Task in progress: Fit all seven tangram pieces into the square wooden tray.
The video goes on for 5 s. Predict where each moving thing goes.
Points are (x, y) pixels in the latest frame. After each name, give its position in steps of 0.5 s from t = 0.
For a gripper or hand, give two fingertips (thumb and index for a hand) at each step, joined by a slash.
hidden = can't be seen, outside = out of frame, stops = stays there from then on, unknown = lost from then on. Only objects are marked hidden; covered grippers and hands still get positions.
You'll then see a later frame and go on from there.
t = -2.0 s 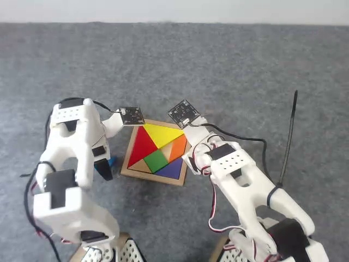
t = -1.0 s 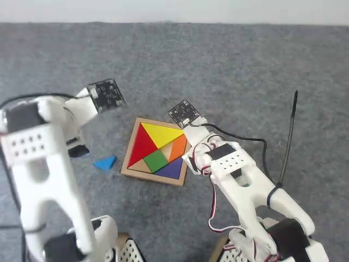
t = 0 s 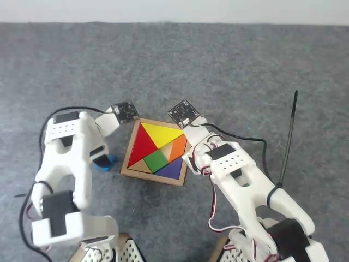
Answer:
small blue triangle piece: (106, 163) (103, 168) (104, 173) (104, 174) (107, 173) (104, 164) (100, 161) (101, 161) (104, 160) (104, 160) (116, 141)
left gripper: (108, 165)/(99, 153) (109, 163)/(101, 151) (105, 171)/(98, 154) (99, 182)/(94, 163) (107, 183)/(101, 165) (108, 168)/(101, 158) (108, 158)/(99, 148) (104, 163)/(94, 147) (100, 172)/(95, 154) stops

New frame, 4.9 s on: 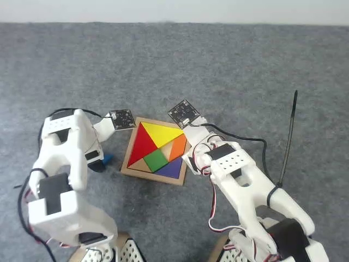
small blue triangle piece: (104, 159) (166, 69) (188, 43) (193, 38) stops
left gripper: (101, 171)/(97, 155) (97, 164)/(94, 159) (92, 143)/(82, 141) (94, 145)/(80, 145) (104, 151)/(91, 149) (108, 160)/(97, 158) (108, 164)/(99, 163) (109, 167)/(100, 165) (109, 170)/(101, 168) stops
right gripper: (195, 157)/(201, 152) (195, 157)/(201, 152) (204, 151)/(211, 147) (215, 105)/(223, 102) (213, 71)/(221, 68) (216, 71)/(223, 68) (225, 96)/(232, 94) (235, 126)/(243, 124) (246, 156)/(253, 153) (247, 167)/(255, 165) (247, 174)/(254, 172)

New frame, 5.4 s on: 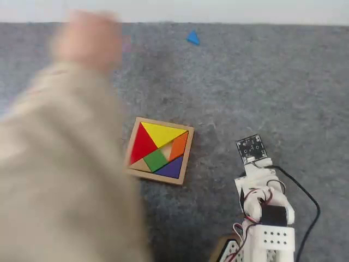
small blue triangle piece: (193, 38) (191, 41) (189, 45) (200, 102) (209, 148) (209, 148) (209, 148) (209, 148) (209, 148) hidden hidden
right gripper: (246, 180)/(253, 177) (246, 182)/(253, 180) (246, 184)/(254, 182) (246, 184)/(254, 182) (246, 184)/(254, 182) (246, 184)/(254, 182) (246, 184)/(254, 182) (243, 179)/(252, 177) (223, 158)/(241, 154) (205, 146)/(221, 142) (201, 150)/(215, 145)
human hand: (92, 28)/(104, 16) (138, 38)/(148, 30) (184, 47)/(193, 44) (136, 52)/(146, 42) (98, 56)/(109, 41) outside outside outside outside outside outside

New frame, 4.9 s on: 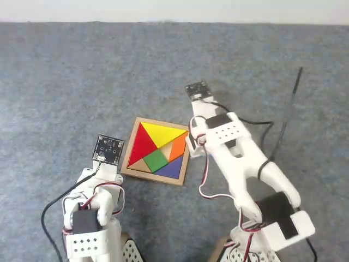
right gripper: (201, 149)/(215, 144) (200, 152)/(215, 147) (201, 154)/(215, 149) (200, 151)/(214, 146) (200, 152)/(213, 148) (201, 153)/(213, 149) (201, 153)/(213, 149) (196, 153)/(207, 150) (182, 153)/(193, 150) (167, 153)/(179, 151) (161, 155)/(173, 152)

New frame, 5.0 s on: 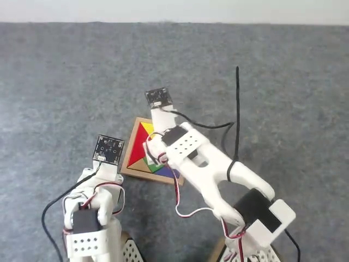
right gripper: (161, 155)/(173, 152) (168, 153)/(180, 151) (165, 150)/(178, 147) (167, 153)/(179, 149) (171, 150)/(181, 147) (174, 146)/(183, 143) (180, 152)/(187, 146) (175, 160)/(178, 153) (168, 159)/(173, 153) (168, 153)/(175, 149) (184, 149)/(192, 145)

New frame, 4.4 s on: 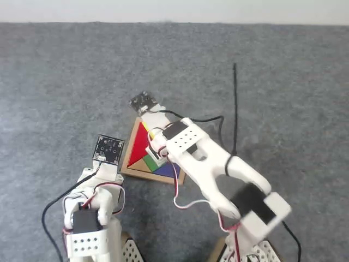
right gripper: (165, 154)/(171, 150) (181, 150)/(188, 146) (196, 146)/(205, 142) (214, 146)/(224, 143) (232, 165)/(244, 163) (231, 188)/(238, 183) stops

